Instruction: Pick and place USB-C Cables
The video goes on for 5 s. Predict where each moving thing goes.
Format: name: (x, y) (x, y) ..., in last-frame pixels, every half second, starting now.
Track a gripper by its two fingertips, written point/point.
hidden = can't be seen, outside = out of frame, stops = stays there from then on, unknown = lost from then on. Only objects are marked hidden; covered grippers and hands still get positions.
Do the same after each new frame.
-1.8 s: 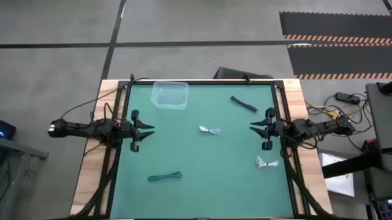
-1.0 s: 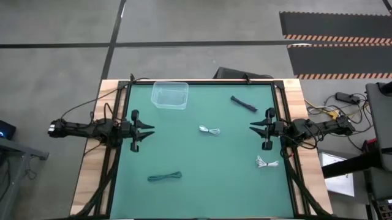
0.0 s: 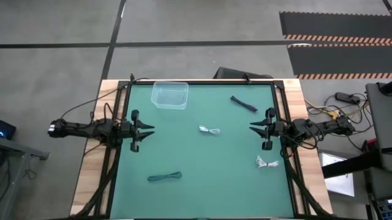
robot's left gripper: (155, 129)/(155, 132) (155, 129)/(155, 132) (155, 129)/(155, 132) (153, 126)/(153, 130) (142, 116)/(142, 120) (139, 111)/(139, 114) (132, 107)/(132, 110) stops
robot's right gripper: (248, 129)/(248, 127) (248, 129)/(248, 127) (248, 129)/(248, 127) (248, 129)/(248, 127) (249, 127)/(249, 125) (258, 119)/(257, 117) (252, 122)/(252, 120) (248, 121)/(248, 119) (243, 121)/(243, 119) (234, 122)/(234, 120) (219, 122)/(220, 119)

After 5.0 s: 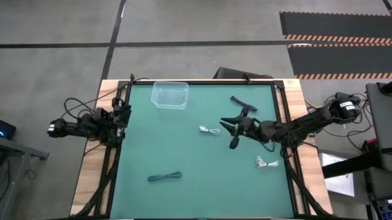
robot's right gripper: (219, 122)/(220, 119) (214, 120)/(215, 118) (217, 119)/(218, 117) (214, 124)/(215, 121) (211, 130)/(213, 124) (212, 132)/(214, 126) (213, 132)/(215, 127) (213, 132)/(215, 127) (214, 132)/(215, 129) (214, 130)/(214, 130) (213, 128)/(213, 128)

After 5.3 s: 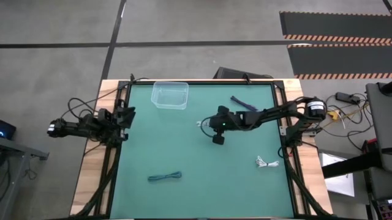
bundled white cable: (206, 125) (203, 124) (207, 117) (208, 115) (209, 111) (210, 109) (209, 106) stops
robot's left gripper: (137, 109)/(137, 113) (140, 109)/(140, 112) (139, 106)/(140, 109) (146, 103)/(147, 107) (159, 106)/(160, 110) (172, 110)/(174, 114) (184, 108)/(187, 114) (195, 102)/(199, 110) (204, 102)/(208, 111) (205, 103)/(207, 108) (206, 105)/(207, 106)
robot's right gripper: (209, 126)/(209, 126) (204, 124)/(204, 124) (207, 118)/(207, 118) (207, 115)/(207, 115) (208, 112)/(208, 112) (207, 108)/(207, 108) stops

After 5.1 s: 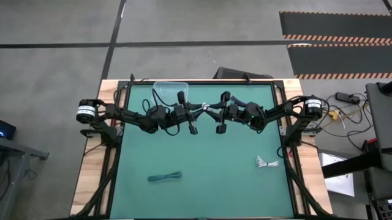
bundled white cable: (206, 106) (203, 104) (195, 97) (189, 92) hidden hidden hidden hidden hidden hidden hidden
robot's left gripper: (206, 105)/(206, 106) (203, 102)/(203, 103) (194, 96)/(194, 96) (184, 91)/(184, 91) (176, 91)/(176, 91) (174, 90)/(174, 91) (174, 87)/(174, 87) (175, 90)/(175, 90) (177, 91)/(177, 91) stops
robot's right gripper: (205, 110)/(205, 106) (207, 108)/(208, 101) (215, 106)/(216, 99) stops

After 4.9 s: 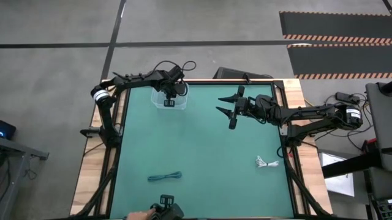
robot's left gripper: (176, 93)/(176, 93) (175, 96)/(175, 97) (175, 95)/(175, 96) (175, 94)/(175, 97) (174, 90)/(174, 93) (175, 81)/(176, 84) (179, 104)/(180, 108) (185, 110)/(185, 114) stops
robot's right gripper: (217, 106)/(218, 100) (217, 107)/(218, 100) (217, 107)/(218, 100) (217, 107)/(218, 100) (217, 107)/(218, 100) (216, 107)/(218, 100) (217, 109)/(219, 103) (225, 104)/(229, 100) (236, 103)/(241, 100) stops

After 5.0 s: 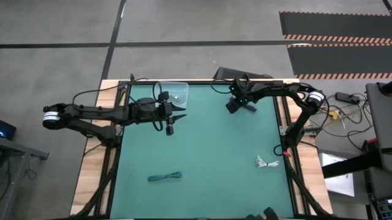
bundled black cable: (244, 104) (242, 105) (235, 104) (223, 104) (212, 110) (209, 111) (208, 113) stops
robot's left gripper: (186, 109)/(186, 113) (186, 109)/(186, 113) (186, 109)/(186, 113) (189, 108)/(190, 112) (198, 107)/(199, 111) (204, 111)/(205, 117) (209, 111)/(210, 119) (213, 111)/(213, 118) (213, 114)/(213, 116) stops
robot's right gripper: (236, 103)/(239, 102) (238, 101)/(238, 101) (234, 99)/(234, 99) (215, 101)/(215, 101) (210, 108)/(210, 108) (208, 109)/(208, 109) (207, 111)/(207, 111) (207, 111)/(207, 111) (207, 111)/(207, 111) (208, 112)/(207, 108) (213, 111)/(212, 104)

